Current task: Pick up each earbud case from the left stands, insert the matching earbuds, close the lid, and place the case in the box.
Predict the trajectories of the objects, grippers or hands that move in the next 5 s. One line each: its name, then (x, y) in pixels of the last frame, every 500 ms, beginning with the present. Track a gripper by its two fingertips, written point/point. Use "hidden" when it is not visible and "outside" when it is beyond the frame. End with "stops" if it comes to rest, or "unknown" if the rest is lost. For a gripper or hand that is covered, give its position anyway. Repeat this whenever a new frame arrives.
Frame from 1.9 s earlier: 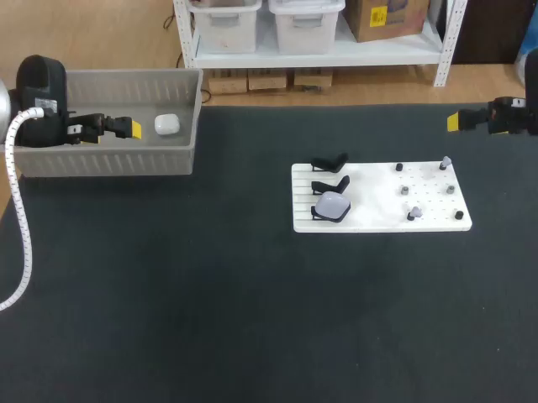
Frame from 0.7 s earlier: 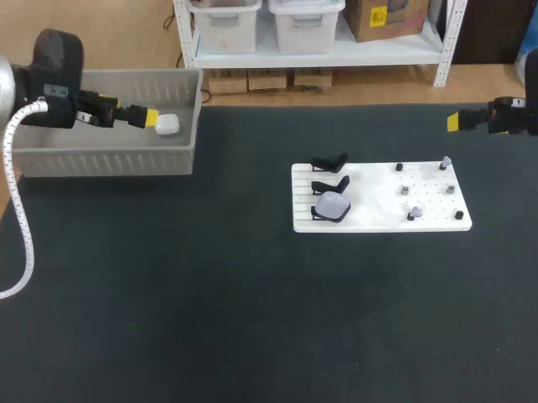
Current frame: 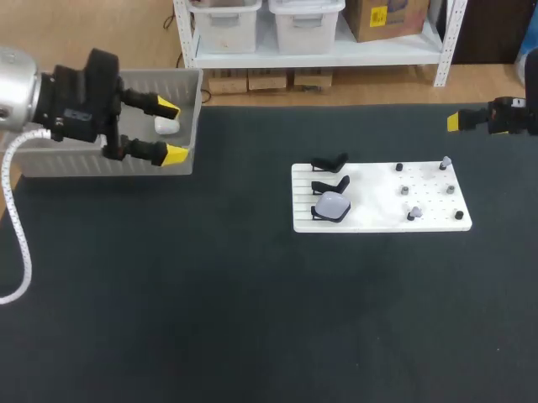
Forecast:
robot's left gripper: (176, 115)/(184, 153) (181, 116)/(177, 155) (223, 143)/(219, 181) (259, 168)/(256, 205) (286, 177)/(284, 212) (311, 187)/(308, 216) (315, 189)/(313, 213) (319, 195)/(317, 214) (322, 196)/(320, 215) (326, 198)/(324, 215) (328, 199)/(326, 216)

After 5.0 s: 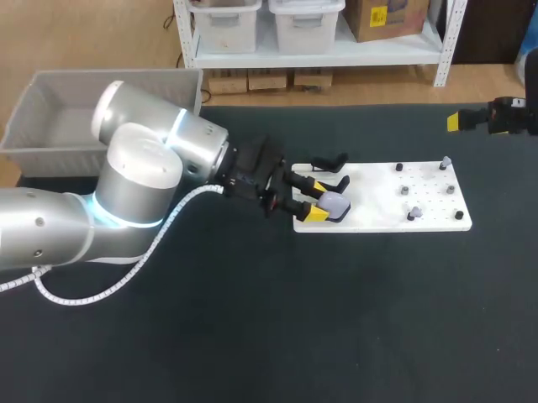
lavender earbud case: (332, 205) (332, 205) (331, 198) (327, 181) (325, 168) stops
robot's left gripper: (328, 199)/(326, 216) (330, 200)/(328, 216) (328, 203)/(327, 212) (323, 180)/(321, 190) (324, 165)/(322, 176) (328, 168)/(326, 180) stops
robot's right gripper: (451, 126)/(489, 129) (451, 126)/(489, 129) (451, 126)/(489, 129) (451, 126)/(489, 129) (451, 126)/(489, 129) (451, 126)/(489, 129) (447, 122)/(485, 122) (413, 156)/(451, 151) (363, 182)/(405, 179) (340, 182)/(386, 182) (334, 177)/(381, 178)

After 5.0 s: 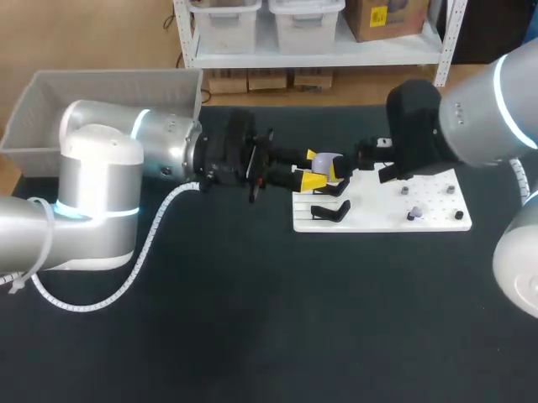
robot's right gripper: (334, 177)/(381, 178) (335, 172)/(380, 174) (342, 141)/(386, 137) (398, 120)/(450, 101) (422, 131)/(471, 111) (425, 155)/(470, 131) (426, 164)/(469, 144) (426, 163)/(470, 144) (430, 166)/(474, 146) (436, 166)/(466, 151) (439, 166)/(456, 157)

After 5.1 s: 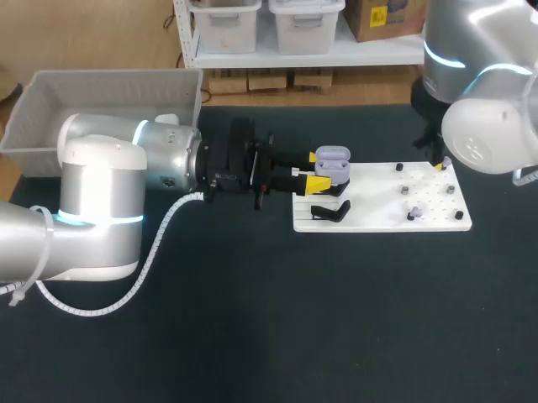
lavender earbud case: (332, 166) (332, 166) (332, 166) (332, 166) (332, 166) (332, 166) (332, 166) (331, 166) (346, 171) (359, 177) (361, 175)
lavender earbud: (446, 162) (446, 162) (449, 162) (451, 161) (459, 154) (469, 146) (467, 144) (462, 140) (440, 149) (422, 151) (407, 156)
robot's left gripper: (331, 168)/(330, 180) (331, 168)/(330, 180) (331, 168)/(330, 180) (331, 168)/(330, 180) (331, 168)/(330, 180) (331, 168)/(330, 180) (331, 168)/(330, 180) (329, 168)/(329, 180) (344, 177)/(343, 188) (357, 180)/(356, 192) (360, 177)/(359, 189)
robot's right gripper: (439, 167)/(456, 158) (441, 170)/(458, 160) (444, 166)/(455, 160) (446, 166)/(454, 162) (453, 157)/(461, 153) (466, 150)/(477, 147) (464, 148)/(475, 145) (459, 144)/(470, 142) (430, 159)/(442, 157) (419, 154)/(430, 154) (403, 158)/(415, 158)

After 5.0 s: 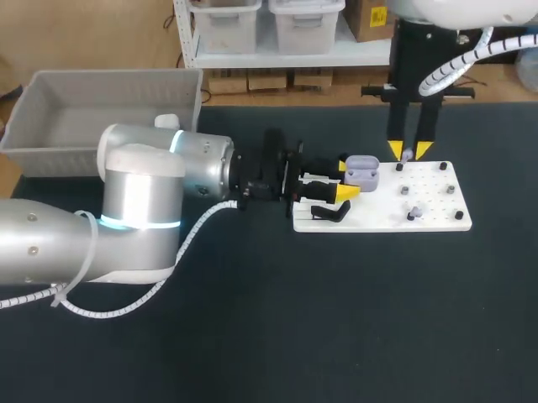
lavender earbud: (407, 156) (405, 155) (398, 154) (387, 154) (384, 163) (374, 163) (370, 165) (370, 166) stops
robot's right gripper: (403, 158)/(415, 158) (402, 158)/(414, 158) (396, 157)/(408, 158) (384, 156)/(396, 159) (381, 164)/(392, 167) (372, 164)/(383, 166) (367, 166)/(378, 168) (367, 167)/(377, 170) stops

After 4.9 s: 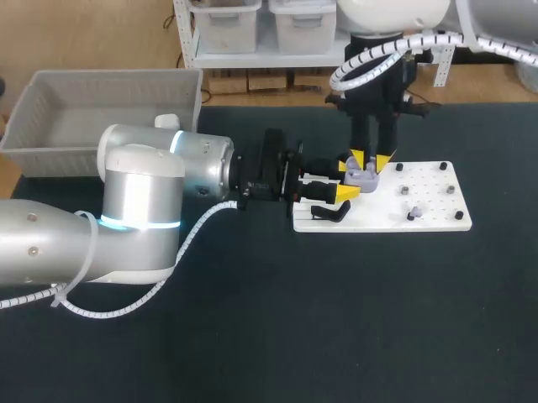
lavender earbud case: (361, 175) (361, 175) (361, 175) (361, 175) (361, 175) (357, 178) (352, 181) stops
lavender earbud: (371, 168) (369, 174) (369, 174) (369, 174) (369, 174) (364, 177) (359, 181) stops
robot's left gripper: (360, 177)/(359, 189) (360, 177)/(359, 189) (360, 177)/(359, 189) (360, 177)/(359, 189) (360, 177)/(359, 189) (360, 177)/(359, 189) (350, 184)/(350, 196) (347, 186)/(346, 198) stops
robot's right gripper: (369, 170)/(379, 172) (347, 161)/(388, 170) (361, 173)/(424, 178) (390, 183)/(455, 192) (413, 203)/(461, 211) (424, 208)/(455, 214) (422, 211)/(447, 216) (412, 212)/(436, 217) (413, 213)/(433, 217) (410, 212)/(427, 216) (410, 212)/(424, 215)

